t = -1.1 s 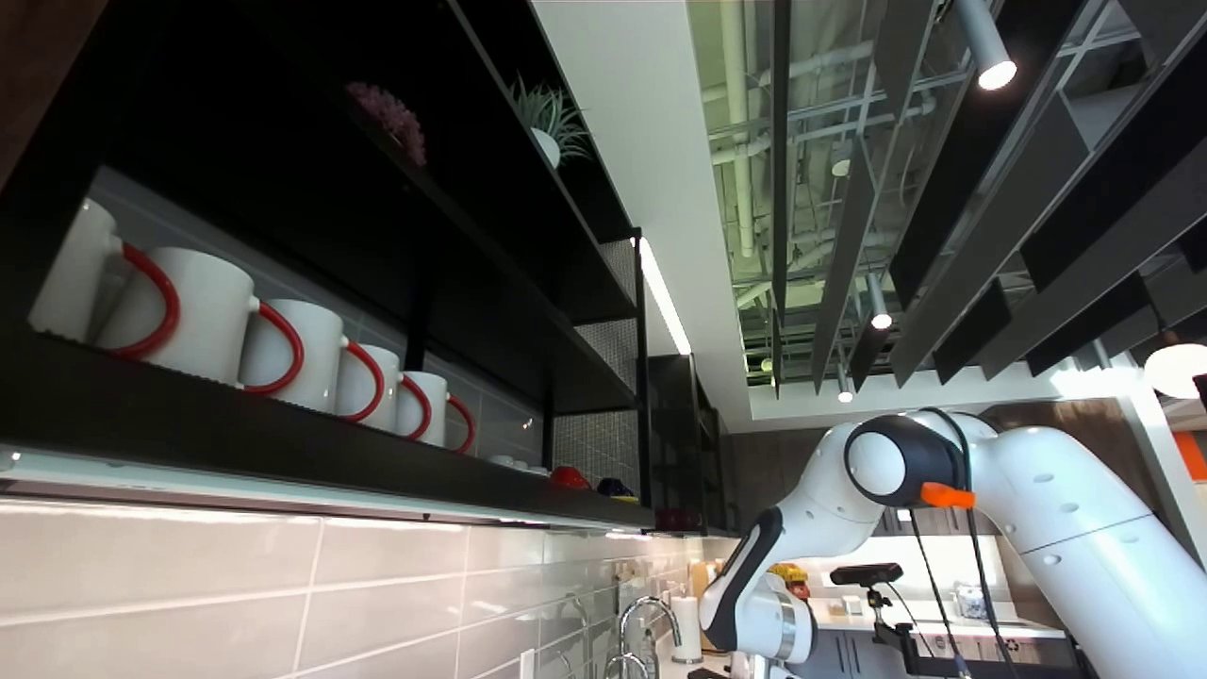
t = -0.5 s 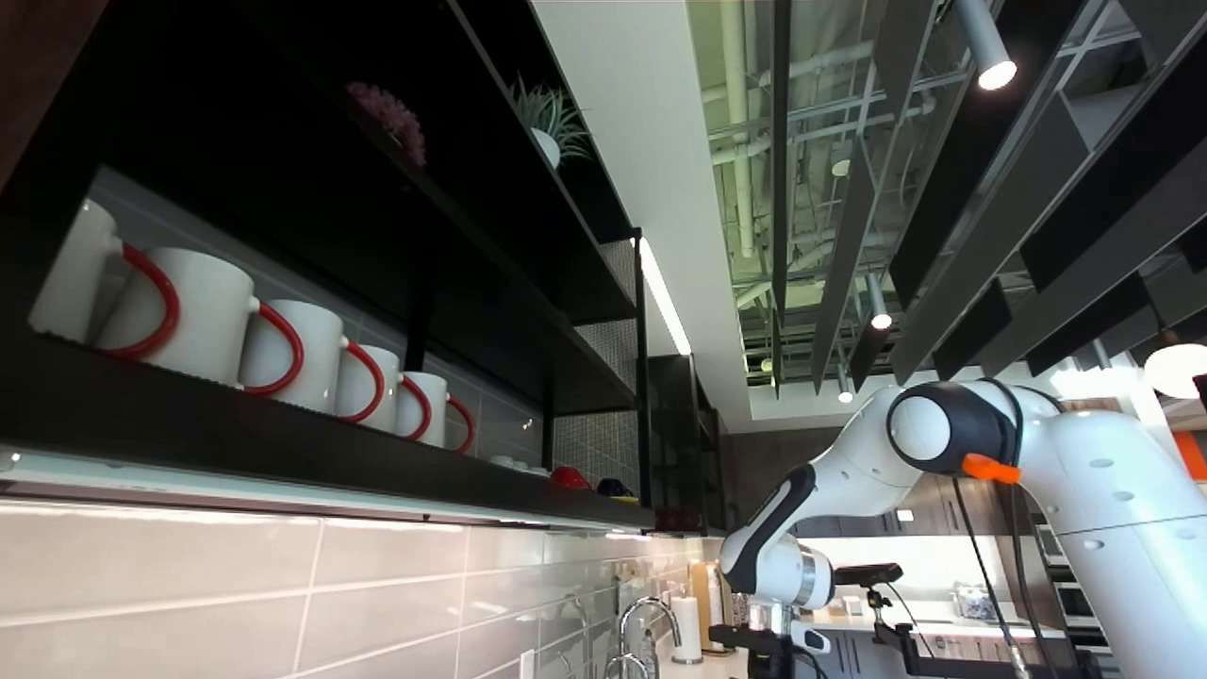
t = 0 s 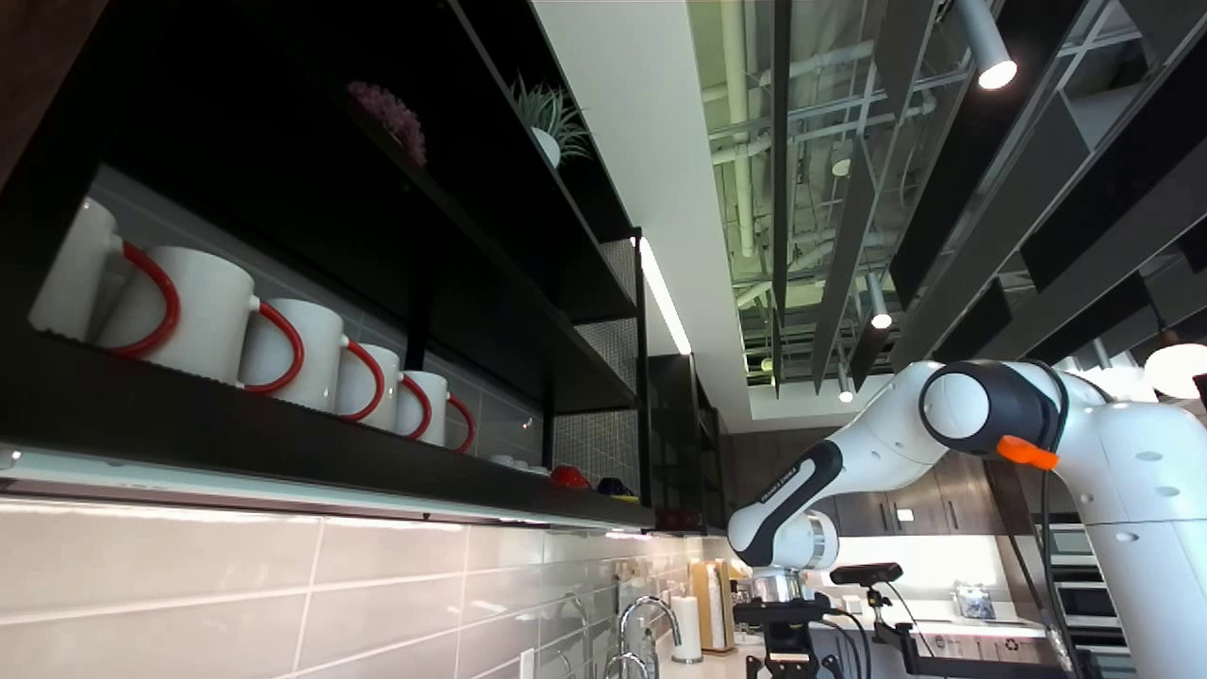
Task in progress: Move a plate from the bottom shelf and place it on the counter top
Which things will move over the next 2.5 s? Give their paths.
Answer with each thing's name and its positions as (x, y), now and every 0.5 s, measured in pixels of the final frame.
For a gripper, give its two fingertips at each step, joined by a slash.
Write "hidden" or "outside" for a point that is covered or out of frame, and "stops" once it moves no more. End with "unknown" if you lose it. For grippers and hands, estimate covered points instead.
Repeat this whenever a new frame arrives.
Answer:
gripper: outside outside outside (830, 664)/outside (797, 649)/outside (773, 647)/outside

